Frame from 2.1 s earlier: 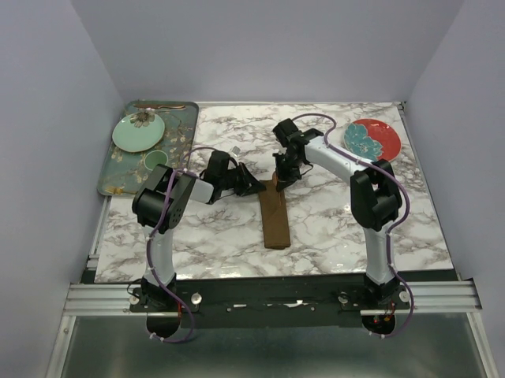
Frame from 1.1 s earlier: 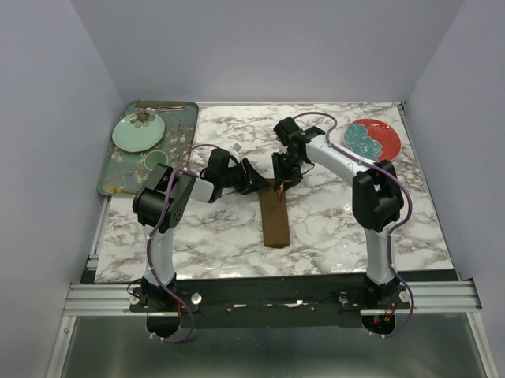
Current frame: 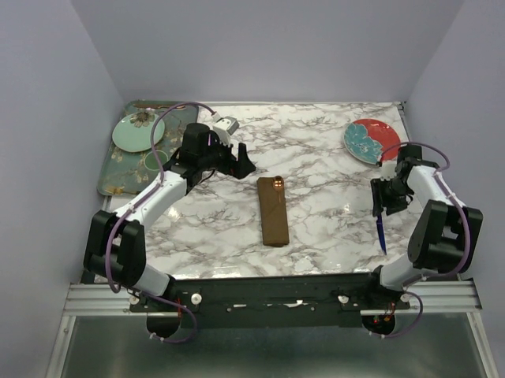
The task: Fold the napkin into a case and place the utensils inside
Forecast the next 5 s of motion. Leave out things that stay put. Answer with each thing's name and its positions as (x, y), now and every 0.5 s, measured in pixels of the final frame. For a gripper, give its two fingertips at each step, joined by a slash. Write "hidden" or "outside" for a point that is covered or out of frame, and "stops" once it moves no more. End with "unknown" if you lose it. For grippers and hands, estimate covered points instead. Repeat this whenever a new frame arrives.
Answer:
blue knife: (380, 224) (382, 224) (373, 207) (356, 204) (341, 223) (335, 225) (337, 210) (317, 166) (305, 174) (302, 176) (298, 175)
robot's left gripper: (236, 158)/(254, 166) (234, 157)/(252, 169) (234, 156)/(250, 172) (290, 164)/(285, 191) (335, 213)/(319, 225) (340, 237)/(328, 243) (344, 224)/(344, 224) (323, 163)/(323, 163) (316, 167)/(316, 167) (315, 169)/(315, 169) (295, 155)/(301, 162)
robot's right gripper: (374, 215)/(386, 214) (379, 215)/(384, 215) (372, 201)/(372, 201) (356, 193)/(356, 193) (340, 212)/(340, 212) (332, 217)/(332, 217) (333, 183)/(342, 186) (353, 145)/(363, 137) (326, 154)/(329, 147) (317, 152)/(317, 152) (315, 153)/(315, 153)

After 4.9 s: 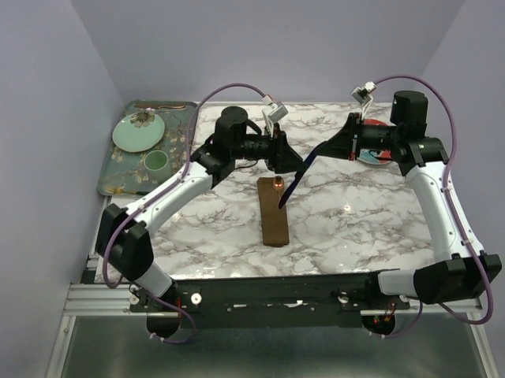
blue knife: (299, 174) (293, 184) (286, 191) (282, 189) (265, 175) (264, 173) (268, 184) (269, 192) (269, 195) stops
robot's left gripper: (302, 158)/(307, 164) (281, 164)/(294, 179) (285, 169)/(295, 179) (293, 171)/(297, 175) (274, 160)/(276, 161) (264, 153)/(266, 153) (266, 165)/(268, 165) (267, 182)/(269, 182) (268, 182)/(270, 182) (268, 183)/(270, 183) (269, 187)/(271, 187)
robot's right gripper: (315, 152)/(315, 152) (303, 160)/(303, 160) (297, 164)/(297, 164) (295, 165)/(295, 165) (294, 166)/(301, 166) (300, 201)/(306, 201) (302, 204)/(307, 204) (302, 207)/(308, 206) (292, 237)/(292, 235) (276, 262)/(276, 261) (271, 252)/(271, 252)

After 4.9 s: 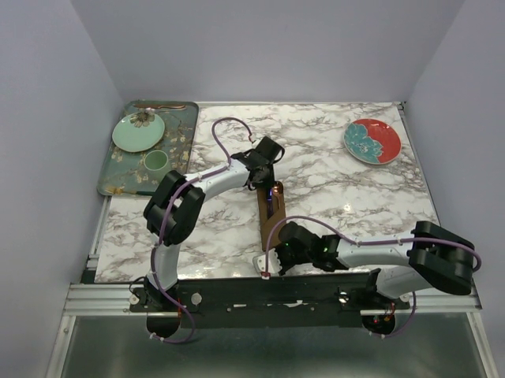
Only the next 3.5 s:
blue knife: (269, 196) (268, 204) (268, 208) stops
robot's left gripper: (268, 186)/(271, 185) (267, 192)/(269, 192) (267, 197)/(270, 197) (268, 199)/(270, 198) (265, 195)/(277, 194) (243, 164)/(267, 162) (207, 123)/(231, 123) (184, 168)/(209, 174)
robot's right gripper: (271, 253)/(271, 253) (271, 250)/(271, 250) (270, 249)/(270, 249) (270, 249)/(270, 249) (270, 249)/(270, 249) (272, 246)/(270, 239) (290, 203)/(304, 175) (343, 189)/(369, 178)

